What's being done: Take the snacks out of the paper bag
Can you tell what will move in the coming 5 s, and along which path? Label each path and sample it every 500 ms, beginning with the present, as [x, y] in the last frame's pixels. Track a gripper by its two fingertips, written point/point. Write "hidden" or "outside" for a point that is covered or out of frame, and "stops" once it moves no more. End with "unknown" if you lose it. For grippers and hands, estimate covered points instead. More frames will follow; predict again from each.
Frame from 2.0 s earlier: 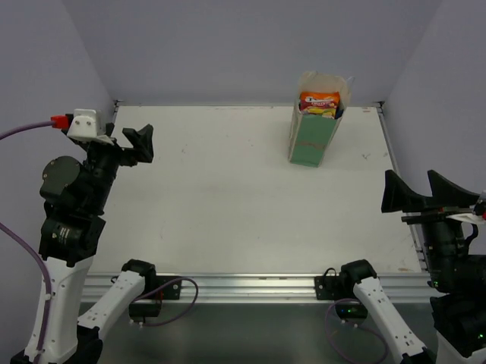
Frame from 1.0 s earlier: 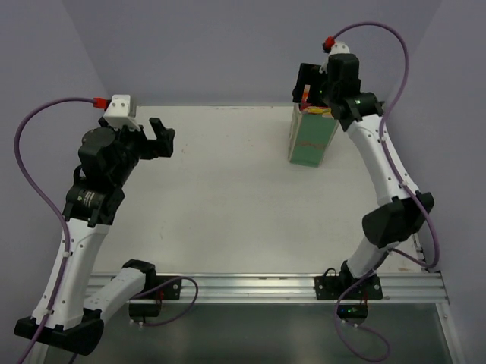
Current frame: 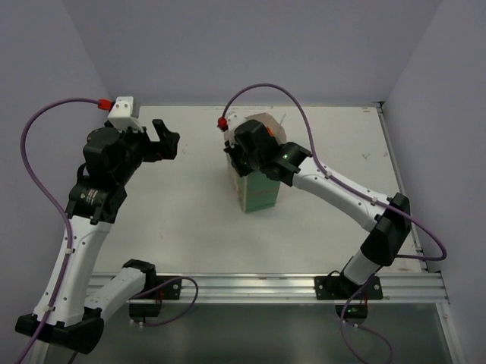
green paper bag: [255, 162] [243, 169] [238, 172] [238, 172] [237, 170] [230, 160] [218, 156] [216, 157] [217, 158] [216, 157] [218, 153]
orange Fox's candy packet: [258, 148] [243, 158] [237, 162] [237, 162] [236, 160] [231, 154] [219, 157] [218, 158] [220, 158] [226, 152] [298, 110]
teal candy packet: hidden hidden hidden hidden hidden [222, 150] [220, 142] [220, 141] [222, 142] [220, 141] [224, 140]
blue Doritos bag: hidden hidden [243, 174] [243, 174] [242, 173] [234, 167] [215, 169] [210, 171] [212, 172] [213, 171] [216, 166]
robot's left gripper: [148, 134]/[178, 134] [158, 152]/[185, 148] [194, 167]/[218, 161] [201, 161]/[212, 157] [209, 159]/[212, 158] [203, 140]/[203, 140] [207, 124]/[207, 124] [215, 127]/[215, 127] [219, 129]/[219, 129] [215, 127]/[215, 127] [208, 123]/[208, 123]
robot's right gripper: [234, 162]/[235, 162] [206, 184]/[229, 166] [254, 167]/[283, 149] [258, 173]/[288, 156] [259, 174]/[288, 158] [249, 175]/[274, 155] [226, 157]/[240, 144] [220, 177]/[240, 162] [216, 175]/[236, 159] [229, 157]/[230, 157] [293, 119]/[294, 119]

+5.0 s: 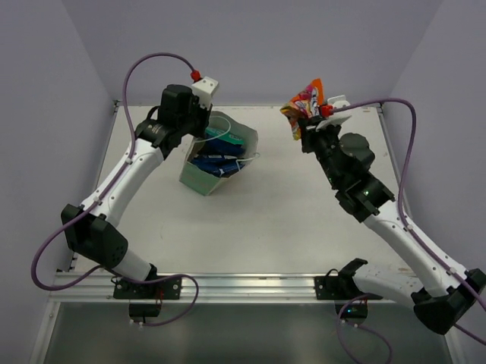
green paper bag: [219, 153] [220, 155] [223, 158] [223, 161] [223, 161] [223, 161] [223, 161] [223, 162] [222, 161] [219, 159] [217, 155]
orange Fox's candy packet: [304, 106] [297, 178] stops
navy and red chip packet: [217, 158] [219, 160] [222, 162] [220, 165] [221, 165] [221, 165] [222, 165] [220, 166] [221, 163] [223, 156] [245, 133]
blue Doritos bag: [216, 165] [218, 168] [219, 173] [219, 176] [220, 176] [221, 175] [222, 176] [220, 177] [218, 176] [217, 173] [216, 169]
robot's left gripper: [208, 123]/[208, 123] [212, 124]/[212, 124] [219, 127]/[219, 127] [220, 129]/[220, 129] [221, 130]/[221, 130] [222, 131]/[222, 131] [222, 133]/[222, 133] [221, 131]/[221, 131] [217, 120]/[217, 120] [215, 125]/[215, 125] [209, 119]/[209, 119]
robot's right gripper: [299, 120]/[300, 119] [291, 162]/[307, 161] [243, 128]/[255, 114] [225, 170]/[230, 159] [226, 166]/[237, 152] [224, 166]/[235, 153] [223, 164]/[231, 152] [221, 174]/[229, 161] [223, 160]/[224, 160] [222, 151]/[223, 150] [261, 122]/[261, 122]

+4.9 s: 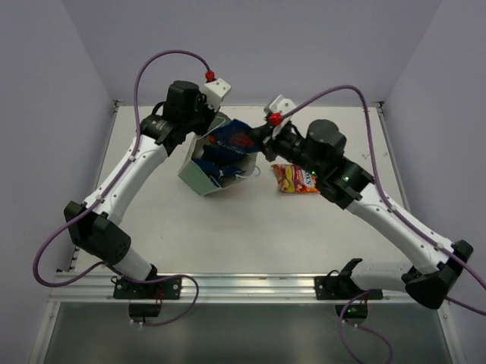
navy and red chip packet: [234, 137] [319, 107] [308, 155] stops
robot's left gripper: [210, 120]/[210, 120] [209, 119]/[209, 119] [211, 120]/[211, 120] [213, 121]/[213, 121] [215, 122]/[215, 122] [217, 124]/[217, 124] [217, 125]/[217, 125] [217, 125]/[217, 125] [216, 127]/[216, 127] [213, 131]/[213, 131] [211, 136]/[212, 136]
robot's right gripper: [247, 130]/[248, 130] [326, 107]/[326, 107] [277, 131]/[300, 123] [222, 152]/[232, 136] [228, 155]/[239, 140] [230, 150]/[241, 138] [226, 148]/[239, 135] [224, 143]/[237, 132] [222, 149]/[234, 139] [217, 151]/[233, 138] [229, 143]/[230, 143]

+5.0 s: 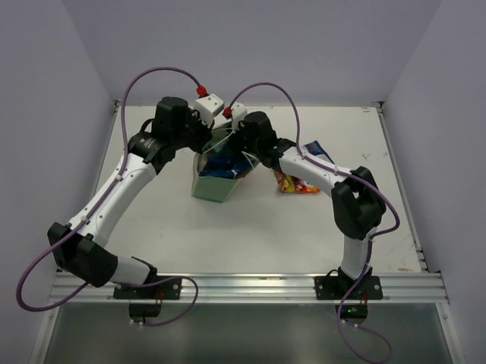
green paper bag: [223, 162] [225, 162] [223, 158] [216, 152] [206, 142] [210, 146] [210, 149] [215, 152] [217, 153] [216, 151] [213, 145]
teal candy packet: [226, 145] [228, 147] [232, 132] [258, 108] [316, 140] [311, 189] stops
navy and green chip packet: [225, 162] [225, 164] [224, 162] [215, 155] [205, 141] [212, 145] [213, 151] [218, 153] [221, 153] [221, 139] [259, 124]
blue Doritos bag: [223, 172] [225, 175] [223, 173] [216, 165] [206, 152] [207, 153] [207, 162] [210, 166] [214, 167] [216, 163] [214, 158]
small blue snack packet: hidden hidden hidden hidden [199, 160] [199, 162] [203, 172] [209, 175] [210, 177] [210, 173] [206, 166]
robot's left gripper: [211, 137]/[211, 137] [211, 137]/[211, 137] [207, 132]/[207, 132] [193, 125]/[193, 125] [193, 111]/[193, 111] [203, 124]/[203, 124] [204, 120]/[204, 120] [208, 121]/[208, 121] [211, 123]/[211, 123] [204, 120]/[204, 120] [196, 116]/[196, 116]
robot's right gripper: [229, 144]/[229, 143] [230, 146]/[230, 146] [232, 127]/[232, 126] [267, 90]/[268, 89] [315, 139]/[322, 139] [246, 146]/[264, 132] [218, 147]/[229, 133] [214, 159]/[226, 144] [216, 158]/[223, 150] [224, 132]/[225, 132] [271, 108]/[271, 108]

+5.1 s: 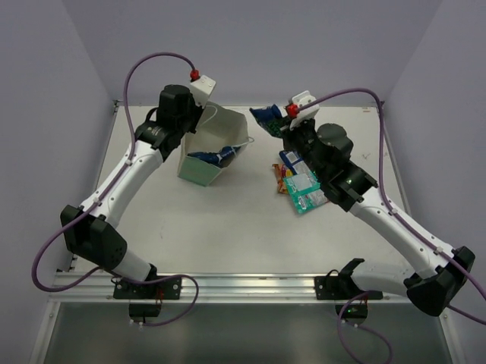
green paper bag: [212, 144] [206, 138] [207, 147] [210, 151] [212, 153] [210, 159] [208, 153] [198, 146] [188, 144] [185, 145] [190, 147]
navy and green chip packet: [269, 121] [242, 199] [232, 224] stops
blue Doritos bag: [213, 156] [209, 148] [209, 158] [210, 164] [210, 166] [204, 165] [210, 150] [245, 113] [260, 103] [240, 151] [240, 153]
small blue snack packet: [205, 165] [200, 157] [204, 167] [206, 173] [208, 175] [204, 180] [203, 177] [195, 167] [187, 164] [182, 165] [181, 166]
robot's left gripper: [191, 113]/[191, 113] [183, 110]/[183, 110] [188, 116]/[188, 116] [196, 120]/[196, 120] [199, 121]/[199, 121] [196, 128]/[196, 128] [191, 127]/[191, 127] [172, 123]/[172, 123] [161, 116]/[161, 116] [164, 119]/[164, 119] [181, 124]/[181, 124]
robot's right gripper: [278, 119]/[279, 118] [238, 193]/[249, 183] [238, 143]/[257, 121] [208, 168]/[219, 149] [209, 180]/[217, 162] [214, 162]/[214, 161] [220, 139]/[220, 138] [266, 72]/[266, 71] [256, 67]/[256, 67] [226, 161]/[238, 148] [235, 121]/[251, 101]

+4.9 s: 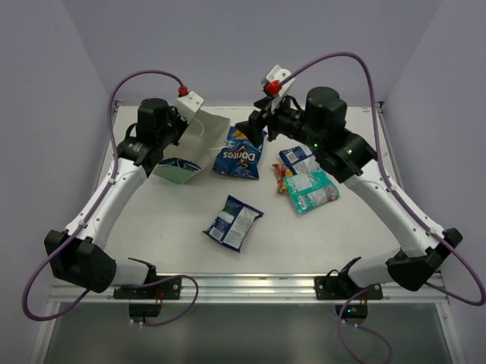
green paper bag: [190, 146] [191, 149] [197, 159] [201, 167] [198, 170] [192, 174] [193, 173] [194, 176] [194, 165] [188, 150] [178, 134]
small blue snack packet: [179, 165] [186, 170] [185, 173] [188, 179] [195, 170] [221, 145] [287, 103] [343, 119] [346, 139] [346, 146] [346, 146]
robot's left gripper: [179, 123]/[179, 123] [185, 121]/[185, 121] [188, 129]/[188, 129] [194, 139]/[194, 139] [195, 141]/[195, 141] [189, 140]/[190, 140] [188, 140]/[188, 140] [192, 145]/[192, 145] [188, 141]/[188, 141] [165, 115]/[165, 115] [157, 108]/[157, 108]
robot's right gripper: [236, 125]/[253, 105] [206, 154]/[217, 140] [195, 189]/[207, 173] [194, 191]/[207, 173] [198, 178]/[199, 178] [213, 136]/[214, 136] [298, 87]/[299, 87] [356, 119]/[357, 119] [336, 136]/[360, 136] [334, 97]/[360, 105] [318, 130]/[340, 137]

